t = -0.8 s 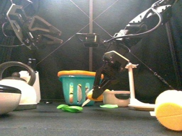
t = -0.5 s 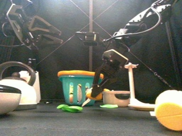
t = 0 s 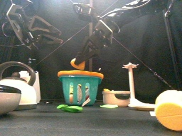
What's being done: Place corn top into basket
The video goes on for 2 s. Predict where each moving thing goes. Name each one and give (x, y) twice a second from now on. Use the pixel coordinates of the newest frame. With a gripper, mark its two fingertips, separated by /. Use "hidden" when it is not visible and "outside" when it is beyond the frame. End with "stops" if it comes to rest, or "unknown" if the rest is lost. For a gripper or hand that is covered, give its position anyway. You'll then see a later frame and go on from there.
yellow toy corn top: (78, 64) (70, 51) (74, 64) hidden hidden
right gripper: (76, 64)/(78, 62) (67, 49)/(70, 48) (71, 63)/(75, 63) (74, 75)/(79, 74) (75, 79)/(81, 79)

